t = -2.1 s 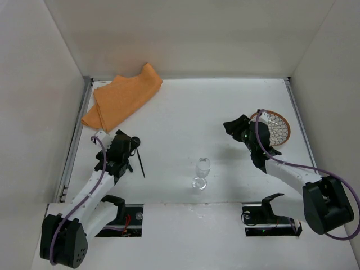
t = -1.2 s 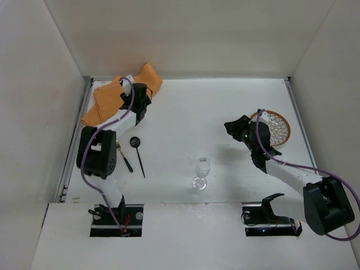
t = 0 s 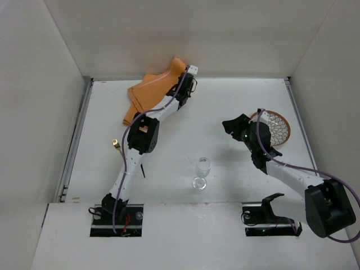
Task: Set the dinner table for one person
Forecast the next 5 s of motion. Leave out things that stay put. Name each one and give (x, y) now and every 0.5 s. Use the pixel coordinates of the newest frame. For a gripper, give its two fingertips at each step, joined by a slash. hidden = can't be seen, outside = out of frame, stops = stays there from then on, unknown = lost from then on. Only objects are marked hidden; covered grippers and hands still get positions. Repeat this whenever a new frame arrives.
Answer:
orange cloth placemat: (157, 94) (170, 96) (170, 96) (170, 96) (170, 96) (177, 99) (196, 109) (196, 109) (196, 109) (193, 108) (191, 106)
robot's left gripper: (183, 89)/(185, 89) (188, 95)/(199, 96) (130, 83)/(141, 75) (142, 96)/(151, 91) (146, 91)/(148, 90) (181, 78)/(184, 78) (209, 103)/(219, 105) (151, 103)/(162, 100) (147, 122)/(154, 120) (145, 128)/(147, 127) (145, 127)/(149, 125)
robot's right gripper: (223, 122)/(230, 126) (224, 121)/(230, 125) (223, 123)/(230, 127) (219, 124)/(228, 128) (218, 124)/(226, 128) (219, 123)/(227, 127) (235, 118)/(244, 125) (233, 130)/(233, 130) (230, 135)/(237, 141) (228, 136)/(228, 137) (228, 131)/(230, 134)

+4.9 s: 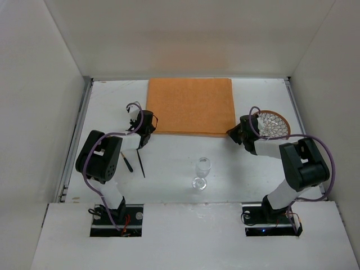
patterned plate with brown rim: (270, 128) (270, 128) (269, 128) (269, 128) (262, 123) (226, 103) (191, 99) (189, 101) stops
robot's left gripper: (145, 127)/(149, 125) (139, 123)/(150, 117) (156, 137)/(168, 133) (160, 135)/(171, 131) (159, 135)/(170, 131) (155, 135)/(165, 130) (149, 134)/(159, 129) (149, 135)/(159, 129) (150, 135)/(160, 130) (160, 136)/(164, 135) (161, 136)/(166, 134)
robot's right gripper: (229, 132)/(229, 133) (229, 121)/(237, 132) (276, 126)/(281, 136) (276, 143)/(279, 150) (278, 143)/(278, 143) (231, 108)/(231, 108) (206, 105)/(206, 105) (202, 106)/(203, 107) (206, 100)/(215, 108) (223, 127)/(225, 126) (205, 159)/(213, 154)

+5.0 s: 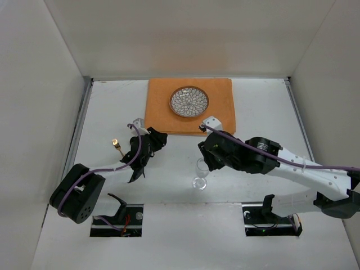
clear stemmed glass: (201, 173) (201, 173) (206, 149) (219, 97) (224, 79) (222, 79) stops
robot's left gripper: (161, 136)/(166, 134) (160, 136)/(166, 133) (160, 136)/(165, 133) (161, 136)/(166, 134) (161, 137)/(167, 134) (161, 138)/(166, 135) (160, 137)/(165, 134) (159, 137)/(165, 134) (149, 134)/(156, 131) (135, 158)/(142, 155) (138, 159)/(142, 157)
robot's right gripper: (206, 159)/(214, 154) (207, 162)/(209, 160) (211, 138)/(211, 138) (234, 74)/(235, 74) (234, 72)/(235, 72) (230, 71)/(231, 71) (227, 63)/(233, 63) (231, 53)/(239, 53) (230, 94)/(230, 94) (212, 133)/(213, 133) (211, 134)/(212, 134)

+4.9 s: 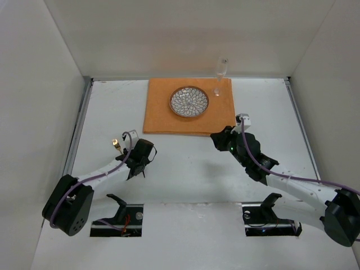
black spoon: (138, 156) (148, 145) (192, 112) (222, 106) (217, 111) stops
robot's left gripper: (137, 160)/(142, 158) (138, 157)/(140, 157) (192, 115)/(194, 115) (221, 109)/(223, 109) (216, 113)/(218, 113) (216, 113)/(219, 112) (207, 116)/(214, 116) (124, 139)/(134, 134) (120, 165)/(127, 160) (123, 161)/(127, 158) (124, 160)/(126, 158)
robot's right gripper: (211, 134)/(212, 134) (215, 131)/(221, 132) (233, 128)/(240, 131) (243, 125)/(248, 129) (243, 126)/(248, 130) (242, 126)/(248, 131) (244, 125)/(250, 130) (235, 131)/(242, 135) (231, 132)/(238, 136) stops

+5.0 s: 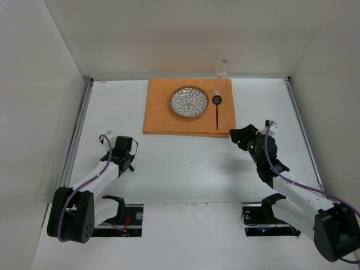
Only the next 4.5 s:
gold fork with dark handle: (124, 155) (146, 122) (160, 106) stops
robot's left gripper: (124, 160)/(126, 158) (145, 124)/(148, 123) (159, 109)/(161, 109) (159, 113)/(161, 113) (158, 113)/(160, 114) (158, 113)/(160, 113) (154, 113)/(163, 113) (150, 102)/(171, 100) (141, 147)/(160, 143) (149, 161)/(168, 155)

